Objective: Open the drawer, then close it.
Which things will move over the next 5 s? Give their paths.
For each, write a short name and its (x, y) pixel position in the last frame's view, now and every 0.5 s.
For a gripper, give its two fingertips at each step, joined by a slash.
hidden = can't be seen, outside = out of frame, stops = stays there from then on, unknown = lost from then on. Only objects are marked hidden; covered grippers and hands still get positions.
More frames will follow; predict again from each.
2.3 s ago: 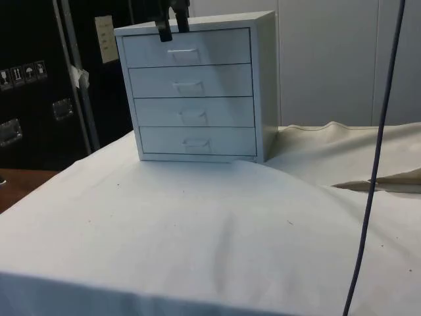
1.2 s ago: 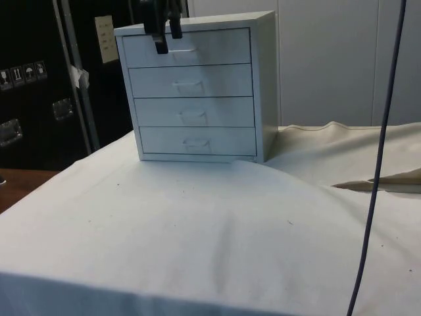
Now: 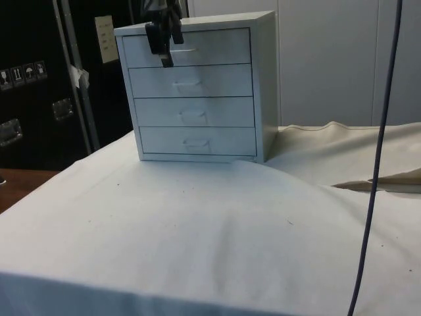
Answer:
white metal drawer with handle: (188, 48) (188, 48) (188, 48) (188, 48) (185, 51) (182, 53) (179, 54) (176, 56) (173, 58) (171, 60) (169, 63)
black robot gripper: (168, 66)/(179, 43) (171, 70)/(180, 44) (172, 73)/(181, 46) (176, 70)/(181, 50) (178, 63)/(180, 56) (174, 64)/(175, 57) (168, 66)/(170, 59) (163, 70)/(164, 63) (158, 74)/(159, 66) (154, 79)/(155, 71) (150, 84)/(151, 76)

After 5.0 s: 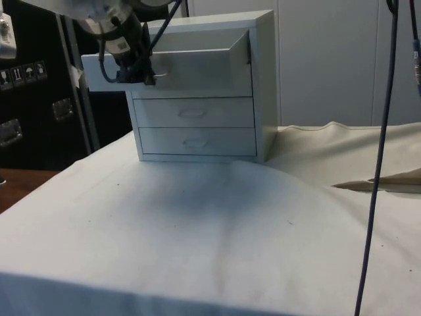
white metal drawer with handle: (169, 63) (170, 66) (172, 70) (173, 73) (173, 73) (173, 73) (173, 70) (174, 64) (174, 59) (176, 55) (180, 52)
black robot gripper: (150, 84)/(151, 76) (147, 97)/(151, 76) (143, 110)/(150, 77) (140, 122)/(150, 78) (148, 113)/(154, 84) (155, 103)/(158, 90) (160, 92)/(161, 85) (163, 79)/(163, 73) (164, 67)/(165, 62) (167, 59)/(167, 54) (172, 55)/(172, 49)

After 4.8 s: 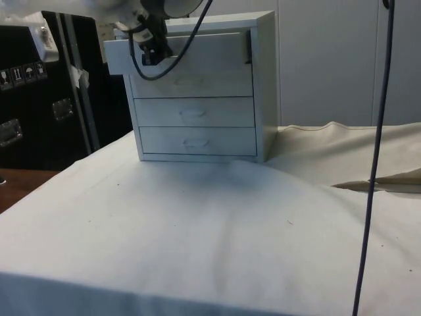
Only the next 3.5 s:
white metal drawer with handle: (178, 53) (182, 51) (185, 49) (188, 48) stops
black robot gripper: (169, 56)/(170, 51) (174, 53)/(175, 48) (178, 51)/(179, 46) (182, 50)/(182, 45) (180, 48)/(181, 43) (176, 36)/(176, 31) (172, 37)/(172, 31) (167, 44)/(168, 38)

